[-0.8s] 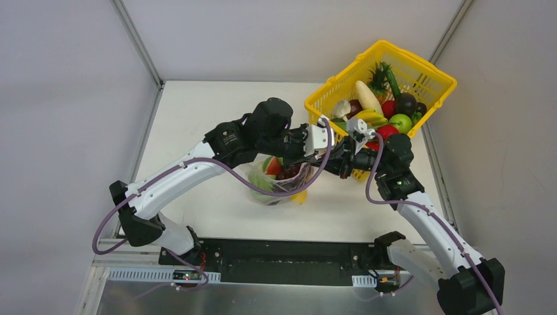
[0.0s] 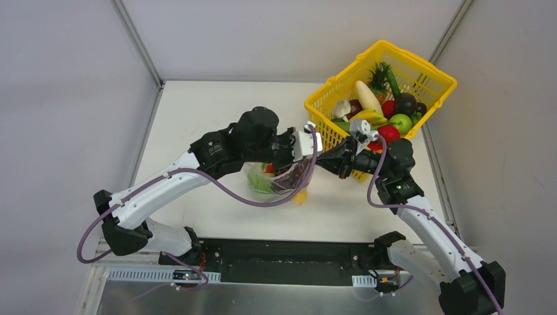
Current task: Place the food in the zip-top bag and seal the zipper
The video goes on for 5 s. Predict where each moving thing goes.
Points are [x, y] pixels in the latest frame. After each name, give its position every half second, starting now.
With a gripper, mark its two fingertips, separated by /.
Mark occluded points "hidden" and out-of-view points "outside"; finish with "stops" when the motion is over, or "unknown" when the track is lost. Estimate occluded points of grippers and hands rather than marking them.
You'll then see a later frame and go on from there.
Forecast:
robot's left gripper: [304, 156]/[304, 156] [308, 159]/[308, 159] [310, 160]/[310, 160] [297, 157]/[297, 157] [283, 155]/[283, 156] [278, 154]/[278, 154] [289, 159]/[290, 159] [293, 160]/[293, 160] [293, 160]/[293, 160] [290, 159]/[290, 159] [274, 157]/[275, 157]
robot's right gripper: [311, 158]/[311, 158] [311, 166]/[314, 154] [311, 159]/[311, 159] [311, 159]/[311, 159] [312, 158]/[312, 158] [311, 159]/[314, 151] [309, 160]/[311, 139] [295, 168]/[295, 157] [293, 160]/[293, 160] stops

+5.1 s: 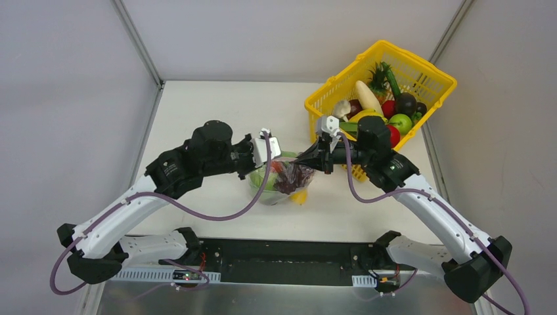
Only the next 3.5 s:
clear zip-top bag filled with toy food: [282, 178] [282, 178] [281, 178] [281, 178] [280, 176] [277, 170] [264, 139] [285, 190]
robot's left gripper: [268, 156]/[268, 157] [252, 155]/[252, 156] [240, 156]/[240, 156] [238, 153]/[241, 158] [240, 145]/[251, 164] [218, 128]/[244, 148] [184, 126]/[217, 134] [182, 126]/[215, 131]
robot's right gripper: [295, 160]/[295, 160] [296, 159]/[296, 159] [296, 159]/[296, 159] [295, 159]/[295, 159] [295, 162]/[295, 162] [290, 145]/[290, 145] [269, 107]/[269, 107] [284, 191]/[282, 172]

